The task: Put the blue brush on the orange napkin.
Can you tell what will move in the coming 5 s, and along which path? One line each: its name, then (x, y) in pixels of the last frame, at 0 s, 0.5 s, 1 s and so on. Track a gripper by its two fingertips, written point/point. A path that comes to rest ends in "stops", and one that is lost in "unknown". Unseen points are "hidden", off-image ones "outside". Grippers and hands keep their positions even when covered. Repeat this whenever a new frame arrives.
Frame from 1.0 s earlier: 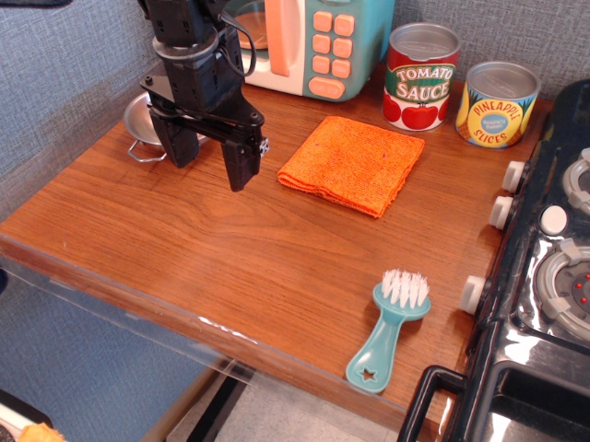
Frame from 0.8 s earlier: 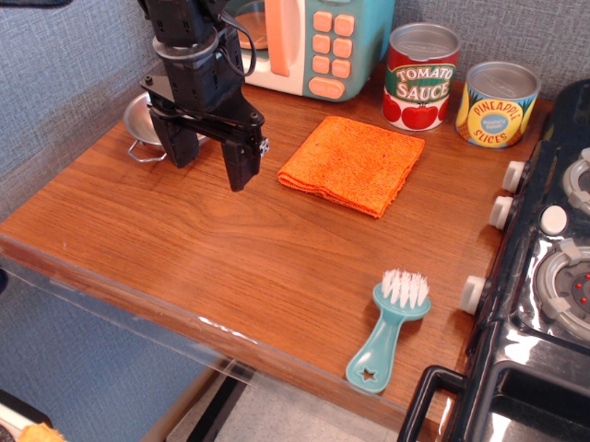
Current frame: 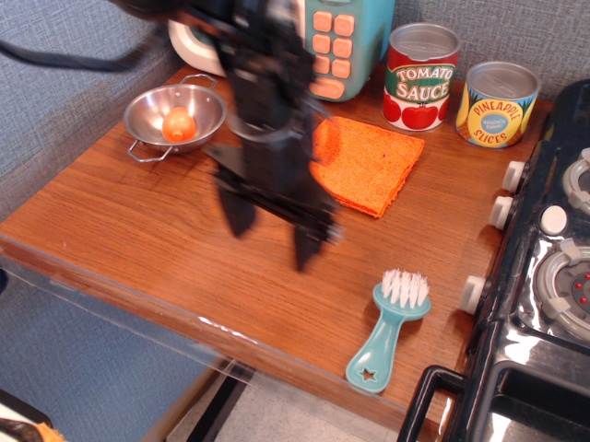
blue brush with white bristles: (389, 329) (389, 329) (389, 328) (389, 324) (398, 312) (389, 255) (379, 168) (367, 152) (349, 153) stops
black robot gripper: (239, 235)/(303, 269) (309, 284)/(382, 319) (340, 309)/(419, 336) (361, 319)/(437, 346) (378, 305)/(442, 331) (371, 252)/(431, 271) (360, 168)/(418, 179) (346, 149)/(401, 159) (325, 142)/(385, 151) (313, 135)/(375, 148) (293, 123)/(355, 143)

